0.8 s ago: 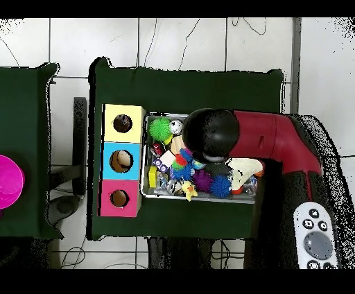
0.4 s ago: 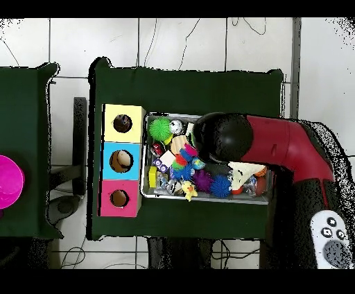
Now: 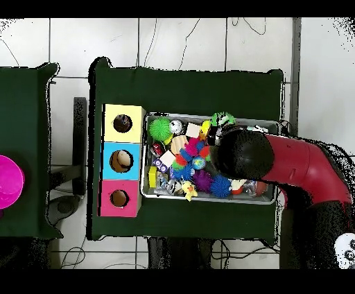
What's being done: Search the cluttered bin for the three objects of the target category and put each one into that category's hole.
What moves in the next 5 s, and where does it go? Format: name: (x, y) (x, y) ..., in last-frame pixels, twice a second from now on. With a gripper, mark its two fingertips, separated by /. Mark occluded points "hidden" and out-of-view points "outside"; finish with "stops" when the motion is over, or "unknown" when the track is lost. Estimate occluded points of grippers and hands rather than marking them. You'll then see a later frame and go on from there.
green spiky ball: (222, 123) (204, 129) (186, 134) (185, 133) (182, 135) (178, 137) hidden hidden hidden hidden (162, 133)
gripper: (229, 132)/(229, 132) (220, 134)/(220, 134) (203, 130)/(203, 130) (190, 132)/(190, 132) (181, 140)/(181, 140) (172, 145)/(172, 145) (164, 132)/(164, 132) (166, 125)/(166, 125) (168, 124)/(168, 124) (163, 125)/(163, 125) (153, 127)/(153, 127)

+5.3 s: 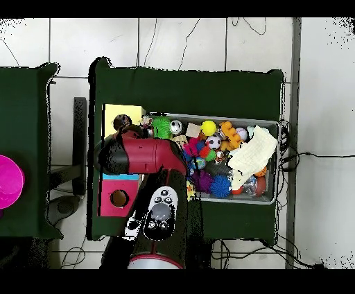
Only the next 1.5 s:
gripper: (147, 125)/(147, 125) (147, 121)/(147, 121) (145, 120)/(145, 120) (136, 123)/(136, 123)

